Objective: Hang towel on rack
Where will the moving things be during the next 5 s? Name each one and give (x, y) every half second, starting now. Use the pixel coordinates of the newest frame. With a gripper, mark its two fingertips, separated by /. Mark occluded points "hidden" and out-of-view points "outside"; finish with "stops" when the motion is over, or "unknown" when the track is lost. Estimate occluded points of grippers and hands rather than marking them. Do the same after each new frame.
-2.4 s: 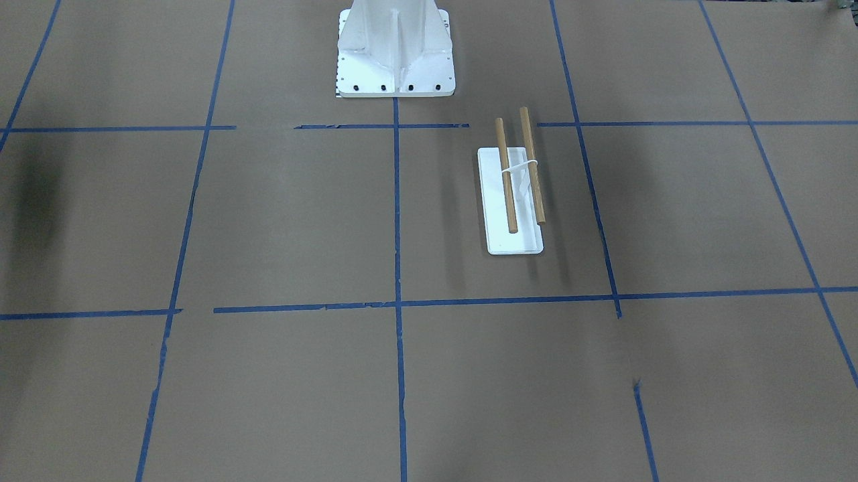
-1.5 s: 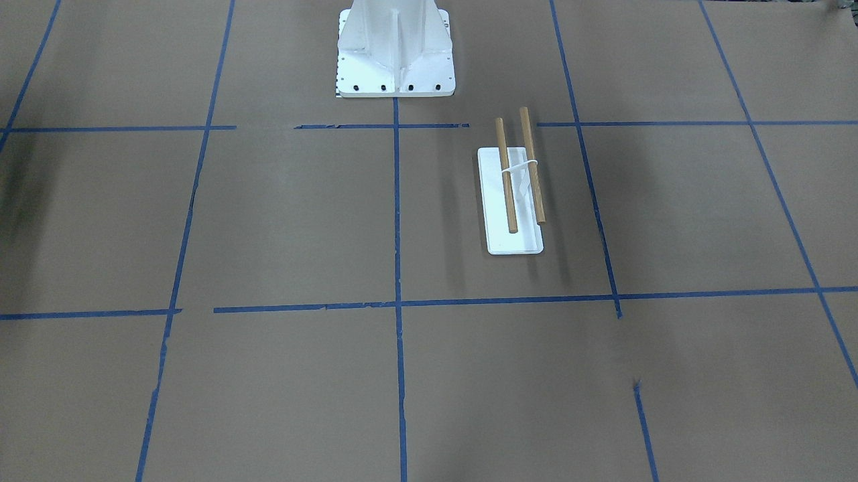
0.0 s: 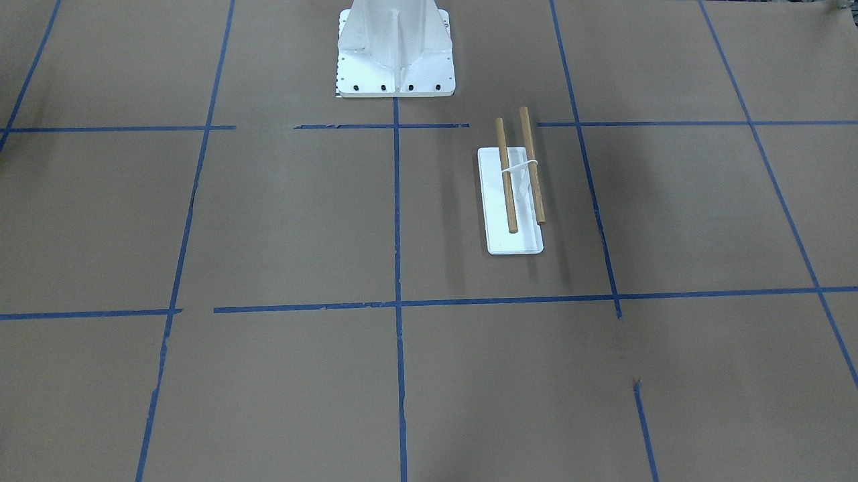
purple towel: hidden hidden hidden hidden hidden (277, 242) (350, 219) (406, 200) (418, 190) stops
robot's left gripper: outside outside outside outside/(846, 203) (769, 236)/(726, 226) (613, 220)/(573, 220) (535, 199)/(495, 205) (482, 200)/(438, 208) (455, 194)/(411, 202) (444, 190)/(402, 196) (428, 192)/(402, 195)
robot's right gripper: outside outside outside outside (62, 251)/(61, 252) (252, 208)/(250, 208) (371, 172)/(369, 173) (406, 155)/(405, 156) (419, 144)/(418, 145) stops

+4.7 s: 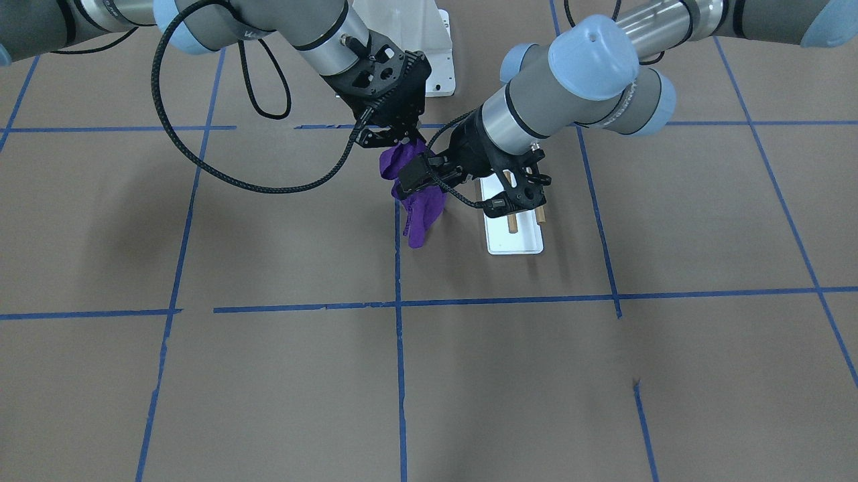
purple towel: (417, 191) (414, 190) (420, 197) (431, 208) (482, 202) (507, 197) (526, 192) (535, 190) (521, 193) (512, 195) (512, 195)
robot's left gripper: (438, 189)/(398, 195) (420, 194)/(412, 195) (423, 186)/(422, 186) (448, 161)/(447, 161) (538, 167)/(537, 167) (612, 179)/(611, 179) (626, 179)/(625, 179) (634, 189)/(633, 189) (686, 200)/(658, 196) (805, 223)/(756, 211) outside/(852, 212)
robot's right gripper: (421, 143)/(420, 144) (421, 141)/(420, 143) (418, 144)/(415, 147) (350, 141)/(314, 173) (267, 168)/(212, 201) (231, 192)/(174, 218) (223, 196)/(165, 220) (208, 199)/(149, 222) (146, 217)/(84, 233) outside outside

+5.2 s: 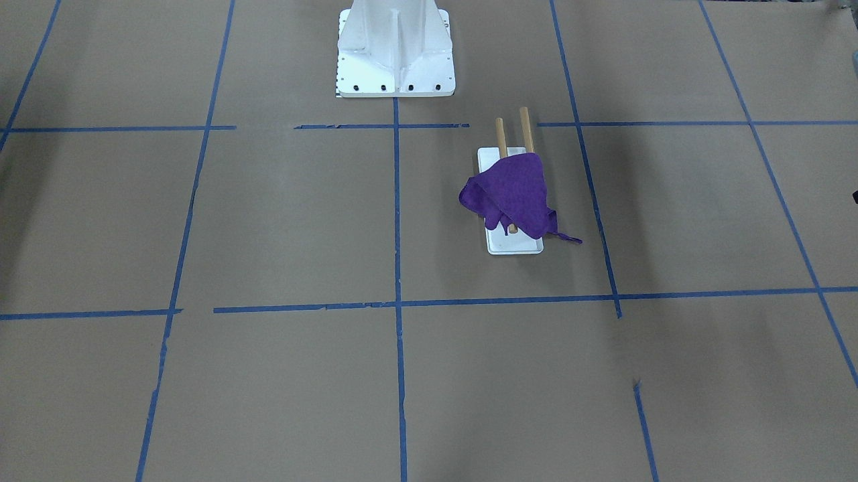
robot's left gripper: outside/(854, 203) outside/(838, 168) outside/(840, 171) outside outside outside outside outside outside outside outside

